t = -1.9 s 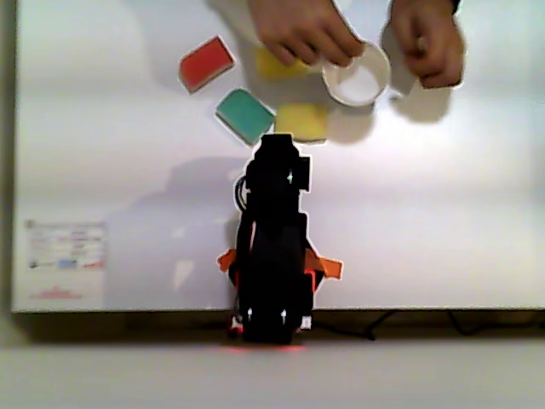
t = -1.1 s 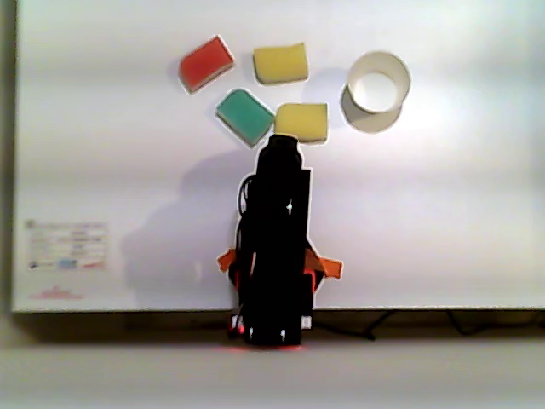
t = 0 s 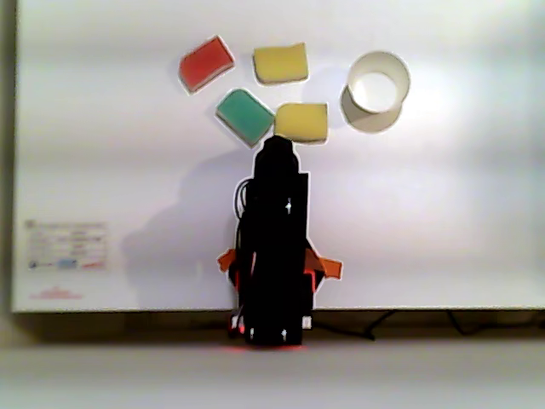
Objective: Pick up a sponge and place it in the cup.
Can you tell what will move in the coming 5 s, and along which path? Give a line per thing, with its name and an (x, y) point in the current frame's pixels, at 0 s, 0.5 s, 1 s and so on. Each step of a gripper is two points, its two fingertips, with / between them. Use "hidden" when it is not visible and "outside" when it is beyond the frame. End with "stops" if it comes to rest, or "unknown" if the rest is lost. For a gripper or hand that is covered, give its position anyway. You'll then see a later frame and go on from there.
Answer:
yellow sponge: (301, 122) (301, 122) (301, 122) (301, 122) (301, 122) (304, 120) (304, 108) (296, 97) (332, 99) (355, 95) (361, 85)
black robot gripper: (278, 138)/(278, 153) (281, 134)/(280, 153) (290, 146)/(286, 171) (296, 116)/(292, 150) (307, 101)/(299, 141) (313, 103)/(306, 136) (312, 99)/(307, 120) (306, 90)/(302, 109) (343, 93)/(335, 110) (364, 90)/(355, 106) (371, 80)/(362, 96)

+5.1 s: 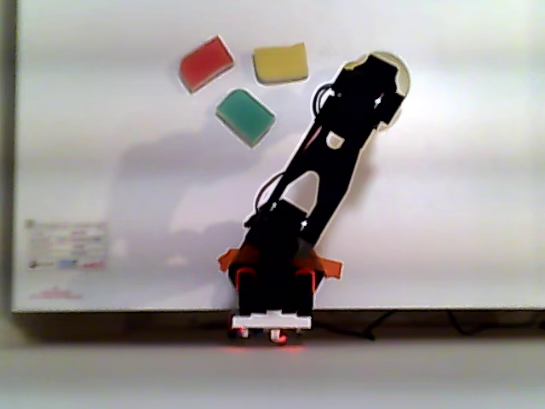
yellow sponge: (364, 83) (375, 72) (376, 73) (377, 78) hidden (381, 86) stops
black robot gripper: (374, 78)/(364, 94) (384, 67)/(375, 84) (389, 69)/(379, 84) (395, 67)/(379, 92) (355, 66)/(344, 94) (298, 97)/(294, 124) (282, 126)/(281, 147) (279, 142)/(279, 156) (272, 140)/(272, 155) stops

